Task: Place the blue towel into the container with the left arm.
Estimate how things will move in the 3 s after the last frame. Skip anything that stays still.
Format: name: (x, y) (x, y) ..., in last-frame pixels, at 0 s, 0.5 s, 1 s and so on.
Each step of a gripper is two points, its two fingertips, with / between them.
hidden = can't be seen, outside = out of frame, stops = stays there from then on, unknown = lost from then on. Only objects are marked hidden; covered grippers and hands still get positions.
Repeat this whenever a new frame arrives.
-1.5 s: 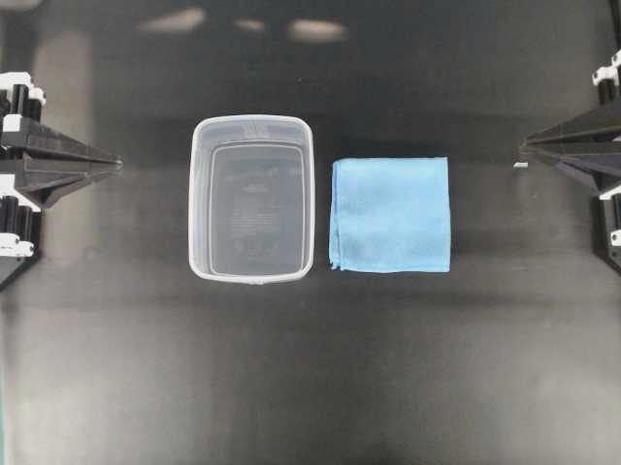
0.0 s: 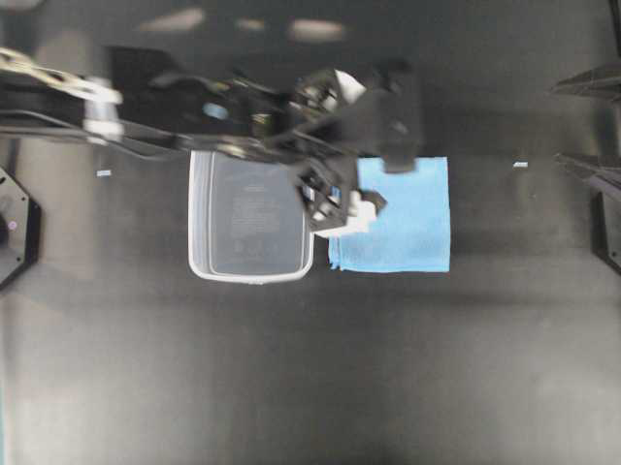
blue towel: (391, 214) (401, 213) (410, 213) (420, 212) (370, 207) (320, 201) (270, 196)
left gripper: (390, 126)/(386, 202) (402, 146)/(400, 200) (415, 167)/(413, 197) (427, 187)/(427, 194) (370, 168)/(370, 197) (314, 149)/(314, 201) (257, 131)/(257, 204)
right gripper: (550, 91)/(555, 157) (550, 91)/(555, 157) (551, 91)/(555, 157) (551, 91)/(555, 157) (556, 89)/(560, 156) (560, 87)/(564, 155) (565, 85)/(569, 154)

